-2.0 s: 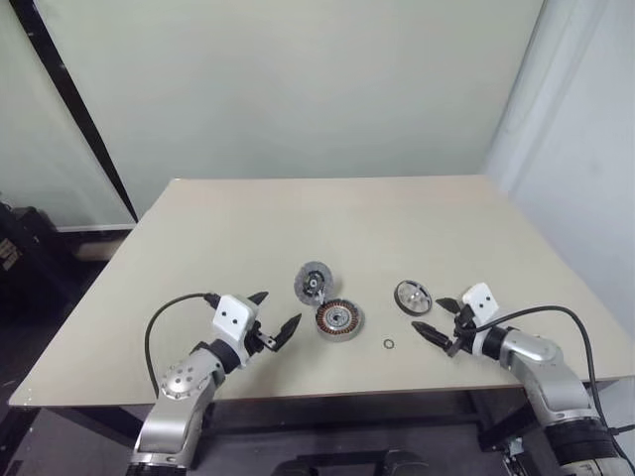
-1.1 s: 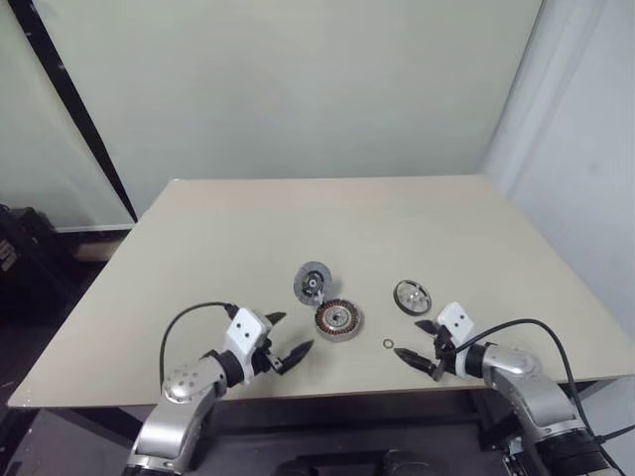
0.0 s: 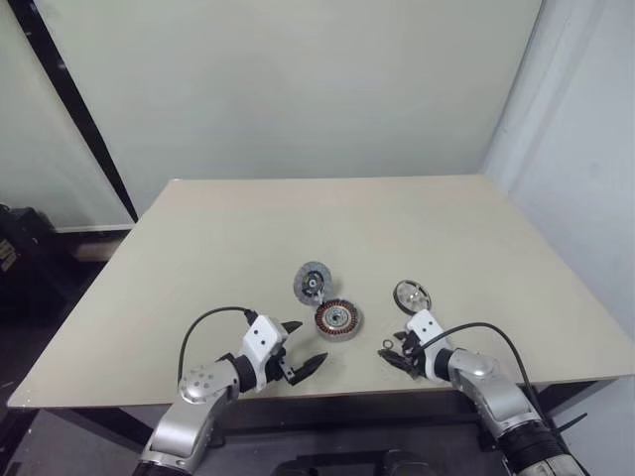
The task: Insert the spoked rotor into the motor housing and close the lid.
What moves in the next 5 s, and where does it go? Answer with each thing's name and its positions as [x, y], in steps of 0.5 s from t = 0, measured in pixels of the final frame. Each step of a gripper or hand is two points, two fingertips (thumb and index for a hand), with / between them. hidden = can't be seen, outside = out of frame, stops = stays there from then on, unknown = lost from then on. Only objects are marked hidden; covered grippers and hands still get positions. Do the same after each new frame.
small dark ring washer: [389, 344] [385, 338] [355, 304] [337, 313] stops
left gripper: [303, 323]/[328, 353] [302, 323]/[326, 354] [294, 315]/[319, 345] [286, 317]/[312, 347] stops
right gripper: [378, 351]/[393, 334] [381, 338]/[385, 332] [352, 305]/[355, 300] [334, 314]/[338, 309] [332, 319]/[336, 314] [331, 318]/[335, 313] [331, 318]/[335, 313] [332, 318]/[336, 313] [332, 317]/[336, 313] [332, 316]/[336, 312] [334, 311]/[338, 306]

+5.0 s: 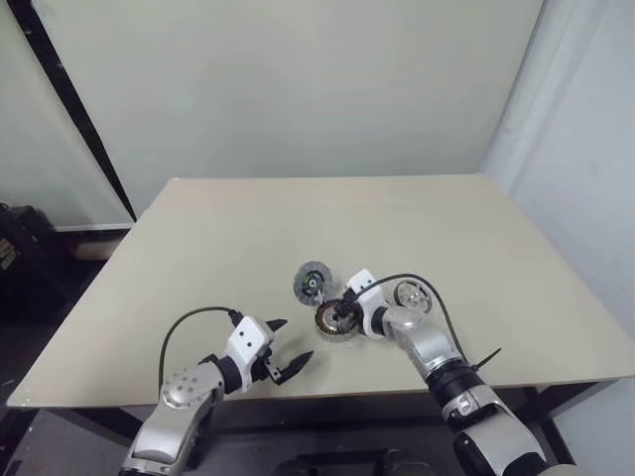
spoked metal rotor: [413, 297] [413, 297] hidden [410, 297] [409, 297] [400, 296] [395, 295] [389, 289] [346, 287] [333, 304] [328, 307]
round grey motor lid: [314, 284] [314, 284] [314, 284] [310, 284] [310, 284] [304, 286] stops
right gripper: [334, 311]/[338, 306] [331, 318]/[337, 306] [360, 278]/[386, 266] [430, 276]/[435, 287] [410, 291]/[414, 298] [400, 287]/[403, 295] [395, 294]/[399, 299] [391, 286]/[395, 293] [351, 285]/[355, 293] [337, 301]/[341, 309] [330, 303]/[334, 311]
human hand: outside outside outside [34, 366]/[12, 399] [6, 324]/[28, 388] outside outside outside outside outside outside

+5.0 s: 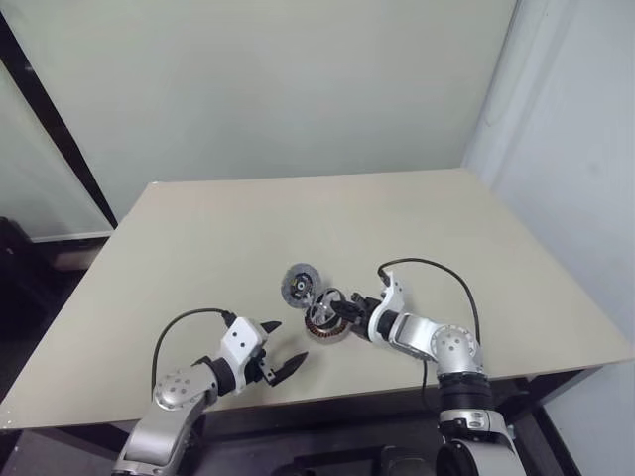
spoked metal rotor: [328, 307] [324, 309] [323, 312] [323, 313] [326, 306] [344, 310] [340, 313] [341, 313] [343, 312] [343, 311] [338, 308]
round grey motor lid: [302, 286] [299, 287] [302, 286] [307, 285] [311, 284] stops
right gripper: [330, 303]/[334, 311] [328, 304]/[332, 312] [326, 307]/[330, 314] [324, 311]/[328, 317] [337, 299]/[339, 306] [336, 305]/[339, 312] [338, 309]/[340, 316] [335, 315]/[341, 313] [331, 321]/[343, 310] [327, 331]/[343, 307] [330, 314]/[338, 306]

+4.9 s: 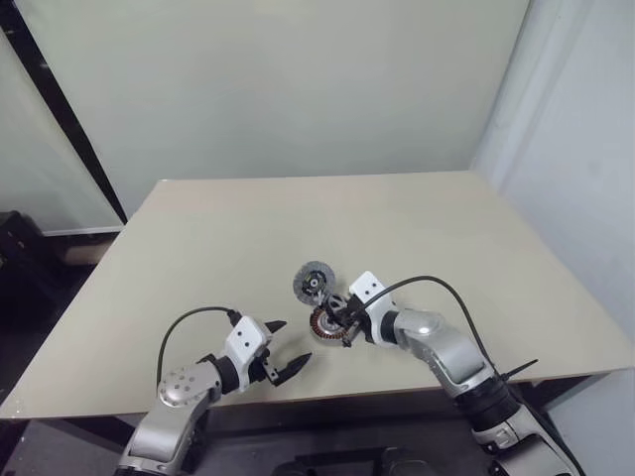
spoked metal rotor: [338, 309] [335, 304] [337, 305] [339, 305] [345, 296] [337, 306] [334, 309] [333, 312] [332, 316] stops
right gripper: [330, 316]/[338, 307] [326, 306]/[335, 300] [330, 309]/[337, 303] [334, 312]/[339, 305] [341, 307]/[345, 299] [332, 318]/[337, 309] [329, 321]/[334, 312] [329, 322]/[334, 312] [331, 323]/[335, 312] [332, 323]/[335, 311] [326, 323]/[331, 314]

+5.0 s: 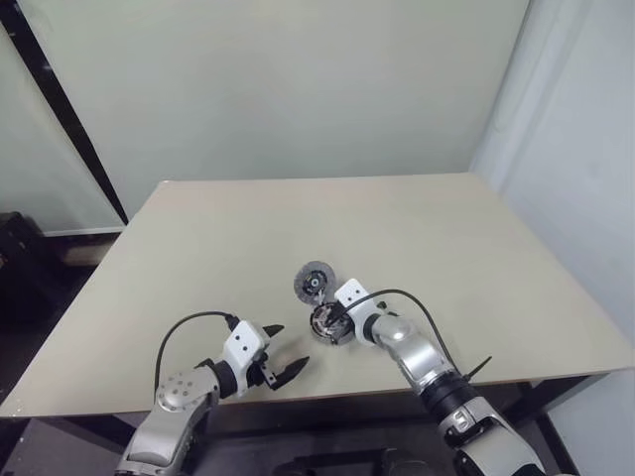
spoked metal rotor: [330, 320] [330, 320] [330, 320] [331, 320] [331, 320] [337, 315] [336, 338] stops
motor housing with copper coils: [332, 324] [332, 324] [332, 324] [332, 324] [332, 324] [338, 319] [337, 342] stops
round grey motor lid: [316, 283] [316, 283] [316, 283] [316, 283] [316, 283] [342, 278] [359, 298] [365, 307] [371, 310] [370, 316] [370, 322]
left gripper: [284, 326]/[310, 357] [284, 324]/[310, 355] [286, 328]/[311, 359] [293, 333]/[300, 340] [293, 331]/[295, 334] [292, 328]/[294, 331] [270, 322]/[271, 325] [269, 322]/[270, 325] [269, 321]/[271, 324] [274, 321]/[275, 324] [276, 321]/[278, 324]
right gripper: [326, 323]/[331, 314] [328, 324]/[336, 309] [334, 336]/[344, 302] [335, 346]/[346, 312] [332, 343]/[342, 310] [333, 338]/[346, 307] [322, 351]/[352, 328] [318, 354]/[347, 328] [317, 353]/[346, 326] [292, 362]/[319, 336] [292, 322]/[308, 300]

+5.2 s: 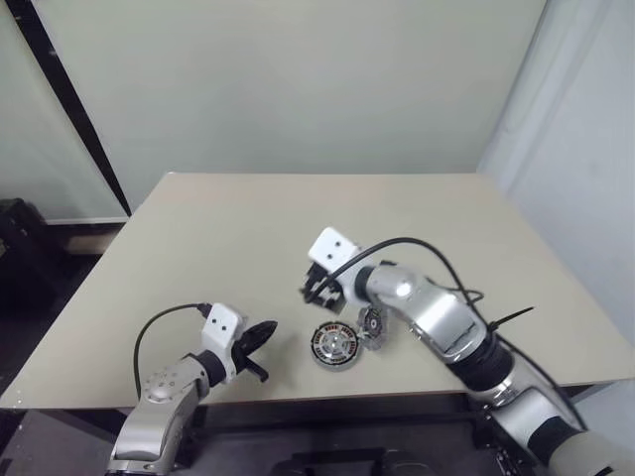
round grey motor lid: [372, 323] [370, 322] [356, 320] [336, 334] [336, 333] [334, 336] stops
left gripper: [276, 320]/[278, 323] [281, 319]/[282, 322] [281, 320]/[283, 323] [279, 323]/[280, 326] [279, 321]/[281, 324] [278, 321]/[280, 324] [281, 320]/[282, 323] [283, 319]/[285, 322] [292, 322]/[294, 325] [306, 325]/[308, 328] [313, 327]/[315, 330]
right gripper: [303, 292]/[313, 272] [387, 278]/[397, 259] [355, 332]/[364, 308] [331, 335]/[346, 310] [331, 341]/[347, 310] [328, 347]/[341, 317] [328, 348]/[339, 319] [327, 350]/[336, 321] stops

